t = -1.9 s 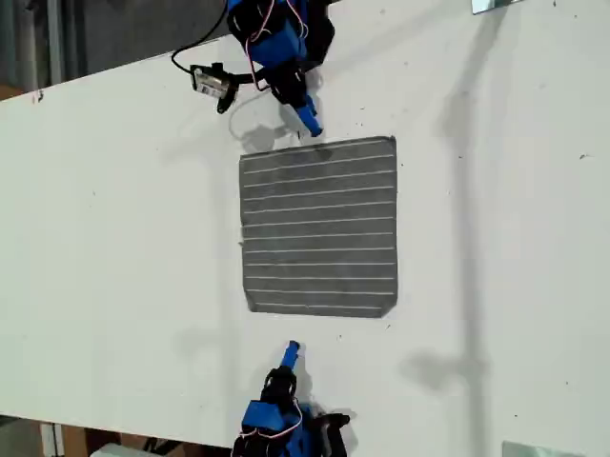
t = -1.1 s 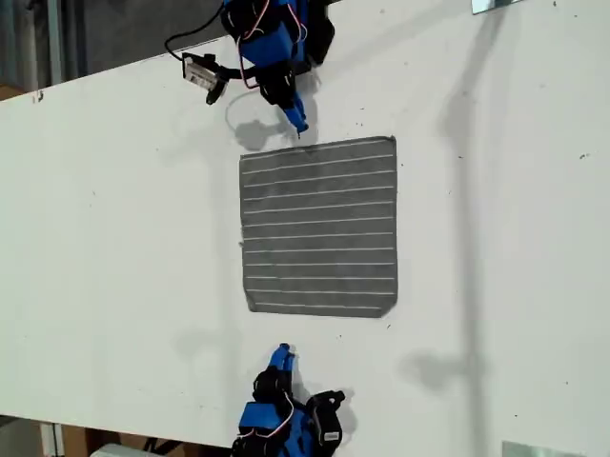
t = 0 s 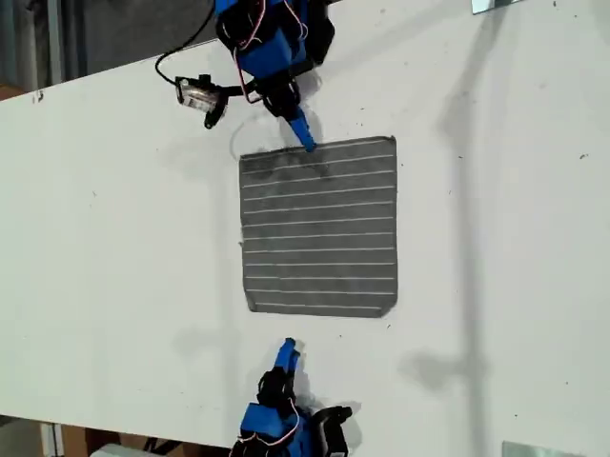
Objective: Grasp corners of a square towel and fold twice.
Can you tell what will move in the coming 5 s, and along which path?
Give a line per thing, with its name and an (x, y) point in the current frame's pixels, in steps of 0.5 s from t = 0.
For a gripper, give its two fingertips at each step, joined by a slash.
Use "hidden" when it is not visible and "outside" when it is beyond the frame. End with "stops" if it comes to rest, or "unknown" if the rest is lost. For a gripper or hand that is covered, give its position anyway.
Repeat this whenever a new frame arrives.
robot's left gripper: (297, 346)/(296, 340) (285, 355)/(283, 347) (284, 355)/(283, 347) (290, 354)/(289, 348) (316, 341)/(318, 332) (373, 322)/(382, 310) (381, 314)/(391, 302) (392, 299)/(402, 288) (396, 292)/(397, 292) (394, 291)/(395, 291) (378, 295)/(379, 294)
robot's right gripper: (304, 130)/(307, 146) (356, 127)/(370, 151) (376, 135)/(391, 157) (385, 152)/(386, 153) (384, 154)/(385, 154) (385, 154)/(385, 154) (385, 153)/(386, 153) (386, 153)/(386, 154) (388, 154)/(388, 154) (378, 145)/(379, 146) (359, 153)/(359, 154)

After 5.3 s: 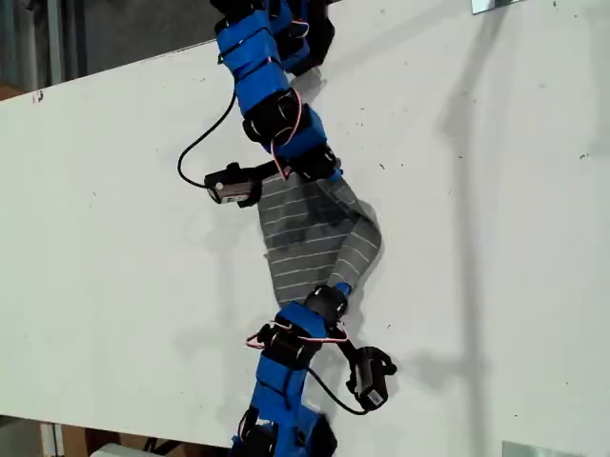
gray striped towel: (315, 232) (298, 235) (295, 238) (292, 240) (292, 238) (292, 239) (291, 238) (291, 238) (293, 244) (294, 223) (295, 181)
robot's left gripper: (349, 286)/(349, 285) (301, 304)/(302, 303) (280, 314)/(280, 313) (288, 315)/(288, 314) (310, 307)/(310, 306) (322, 304)/(322, 303) (317, 307)/(320, 294) (295, 321)/(297, 306) (291, 348)/(288, 335) (290, 353)/(286, 342) (270, 354)/(266, 344)
robot's right gripper: (333, 170)/(333, 171) (289, 167)/(289, 168) (256, 169)/(256, 170) (271, 164)/(271, 165) (282, 154)/(283, 155) (293, 152)/(294, 153) (290, 152)/(295, 171) (278, 144)/(282, 166) (280, 151)/(286, 173) (287, 146)/(287, 147) (305, 95)/(305, 96)

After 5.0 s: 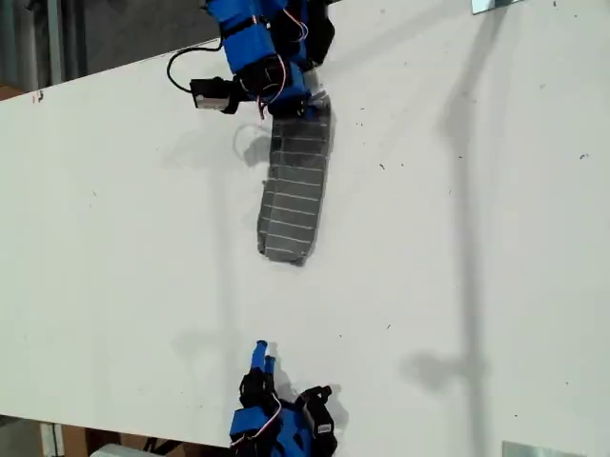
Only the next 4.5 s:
gray striped towel: (295, 181) (304, 169) (291, 190) (289, 203) (294, 207) (293, 210) stops
robot's left gripper: (270, 354)/(266, 344) (265, 356)/(260, 346) (265, 356)/(261, 346) (265, 356)/(261, 346) (265, 356)/(261, 346) (265, 356)/(261, 346) (265, 356)/(261, 346) (270, 354)/(267, 344) (288, 350)/(286, 341) (293, 349)/(296, 342)
robot's right gripper: (305, 95)/(305, 96) (313, 85)/(313, 86) (262, 147)/(262, 147) (271, 191)/(271, 191) (274, 228)/(274, 228) (261, 221)/(268, 240) (234, 137)/(230, 149) (292, 130)/(287, 147) (324, 108)/(328, 123) (324, 107)/(329, 120)

